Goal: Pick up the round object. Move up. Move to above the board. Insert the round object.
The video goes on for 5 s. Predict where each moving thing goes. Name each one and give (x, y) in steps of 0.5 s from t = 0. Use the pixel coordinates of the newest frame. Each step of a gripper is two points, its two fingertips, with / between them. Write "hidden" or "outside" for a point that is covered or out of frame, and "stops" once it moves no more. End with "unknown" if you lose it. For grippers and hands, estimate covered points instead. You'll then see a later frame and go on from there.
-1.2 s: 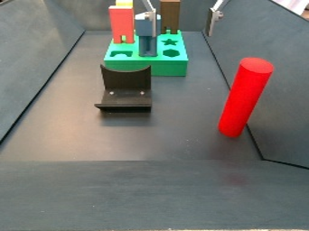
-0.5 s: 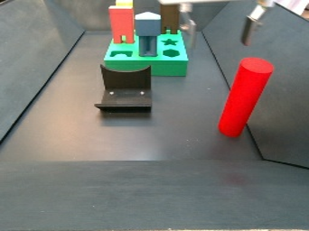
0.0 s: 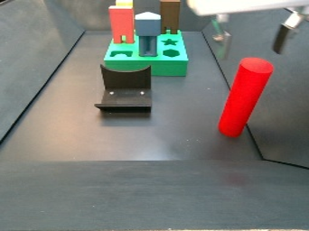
red cylinder: (245, 96) (245, 96) (245, 96) (246, 96) (248, 94) (250, 88) (254, 75) (259, 48) (263, 16) (258, 2) (229, 0)
gripper: (223, 57)/(271, 52) (236, 68)/(283, 62) (232, 82)/(277, 76) (239, 85)/(267, 82) (241, 83)/(261, 81) (242, 78)/(262, 76) (247, 61)/(268, 59) (253, 30)/(275, 30) outside outside outside

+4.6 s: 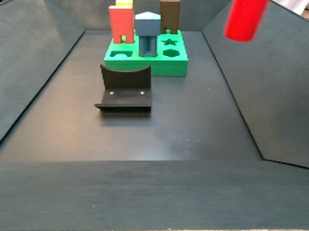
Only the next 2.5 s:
red cylinder: (256, 0) (222, 0) (195, 0) (180, 0) (167, 0) (155, 0)

